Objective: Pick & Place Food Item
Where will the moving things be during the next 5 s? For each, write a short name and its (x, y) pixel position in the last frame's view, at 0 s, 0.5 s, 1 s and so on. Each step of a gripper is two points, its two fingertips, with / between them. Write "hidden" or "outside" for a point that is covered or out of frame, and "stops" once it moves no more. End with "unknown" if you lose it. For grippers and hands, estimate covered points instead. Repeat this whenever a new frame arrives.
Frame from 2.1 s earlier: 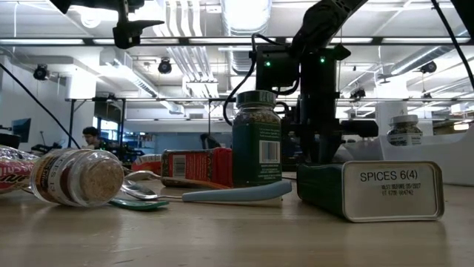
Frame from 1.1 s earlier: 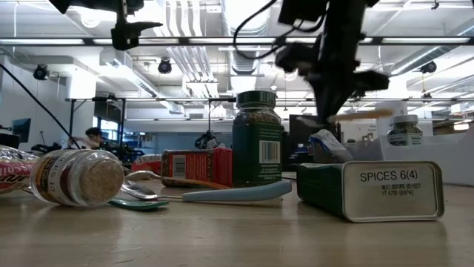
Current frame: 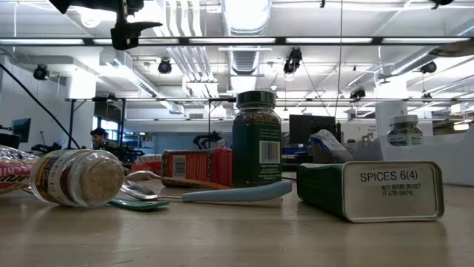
robot's left gripper: (162, 25)/outside (162, 25)/outside (161, 25)/outside (163, 28)/outside (163, 29)/outside (163, 29)/outside (163, 29)/outside (162, 30)/outside (166, 60)/(174, 26) (158, 111)/(177, 90) (147, 133)/(167, 116)
robot's right gripper: outside outside outside outside outside outside outside outside outside (468, 18)/outside (410, 16)/(428, 28)

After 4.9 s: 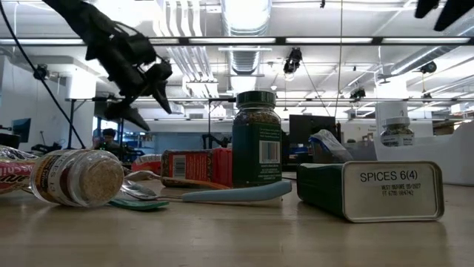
metal spoon: hidden hidden hidden hidden hidden hidden hidden hidden hidden (402, 65) (453, 76)
robot's left gripper: (148, 131)/(169, 114) (144, 141)/(164, 124) (138, 118)/(156, 98) (131, 102)/(145, 78) (125, 95)/(138, 70) (117, 108)/(132, 85) (134, 87)/(142, 58) (143, 59)/(147, 25) (144, 55)/(147, 20) (158, 31)/outside (170, 44)/(171, 7)
robot's right gripper: (420, 18)/(438, 30) (377, 27)/(398, 37) (290, 75)/(308, 82) (258, 124)/(274, 126) (251, 161)/(265, 161) (253, 176)/(265, 174) (257, 175)/(258, 175) (270, 152)/(271, 152) (308, 93)/(308, 93) (404, 68)/(405, 68) outside

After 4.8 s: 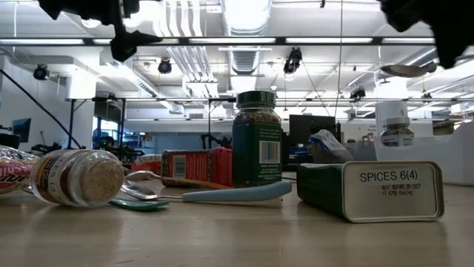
metal spoon: (443, 64) (468, 93) hidden hidden hidden hidden hidden hidden hidden hidden hidden
robot's left gripper: (162, 41)/(162, 3) (179, 42)/(180, 5) (179, 43)/(181, 7) (178, 44)/(181, 8) (178, 44)/(181, 8) (178, 45)/(181, 8) (177, 46)/(181, 9) (145, 97)/(166, 75) (140, 146)/(165, 131) (138, 166)/(164, 155) (150, 165)/(162, 160)
robot's right gripper: (449, 66)/(449, 67) outside outside outside outside outside outside outside outside outside outside

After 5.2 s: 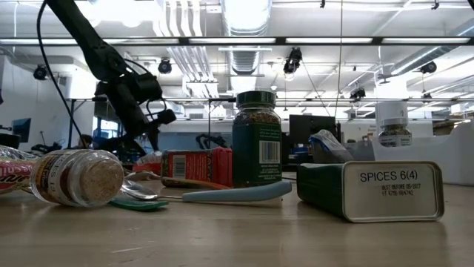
red and white snack packet: (159, 163) (171, 150) (185, 117) (194, 81) (201, 54) (206, 34) (205, 24) (205, 19) (205, 17) (206, 14) (207, 11)
robot's left gripper: (155, 163)/(160, 160) (179, 137)/(179, 136) (189, 88)/(189, 88) (193, 49)/(193, 49) (199, 19)/(199, 19) (202, 3)/(202, 3) outside outside outside outside outside
robot's right gripper: outside outside (373, 17)/(388, 40) outside/(290, 20) (240, 12)/(257, 42) outside/(223, 22) outside/(213, 17) outside/(208, 10) outside/(208, 8) outside/(209, 4) outside/(209, 3)

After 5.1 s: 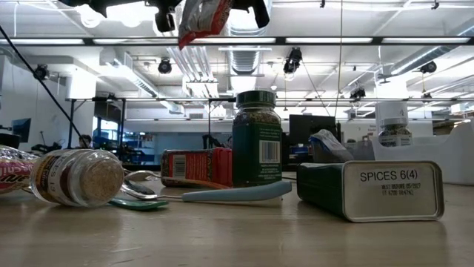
red and white snack packet: (207, 11) (249, 46) (292, 77) (331, 92) (351, 109) (351, 135) (348, 146) (345, 146) (346, 150) stops
robot's right gripper: outside/(210, 4) (244, 36)/(251, 42) (285, 72)/(294, 74) (325, 87)/(334, 86) (342, 103)/(351, 102) (341, 124)/(350, 122) (341, 138)/(349, 135) (336, 143)/(352, 137) (323, 131)/(347, 125) (271, 110)/(292, 115) (249, 128)/(262, 133)

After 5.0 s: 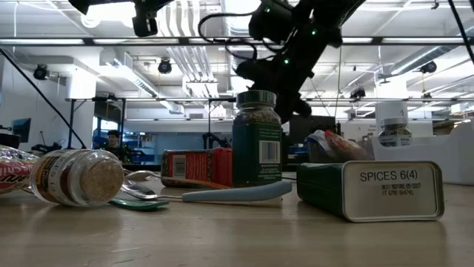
black spoon: hidden hidden hidden hidden (277, 141) (312, 92) (372, 56) (433, 42) (468, 37) hidden hidden
robot's left gripper: outside (176, 1)/outside (174, 3)/outside (174, 3)/outside (174, 4)/outside (175, 5)/outside (179, 16)/outside (188, 38)/(192, 12) (191, 34)/(195, 9) stops
robot's right gripper: (248, 130)/(260, 135) (233, 163)/(241, 162) (239, 178)/(245, 176) (245, 178)/(246, 178) (252, 144)/(252, 144) (295, 95)/(295, 95) (347, 66)/(347, 66) (423, 52)/(424, 52) outside outside outside

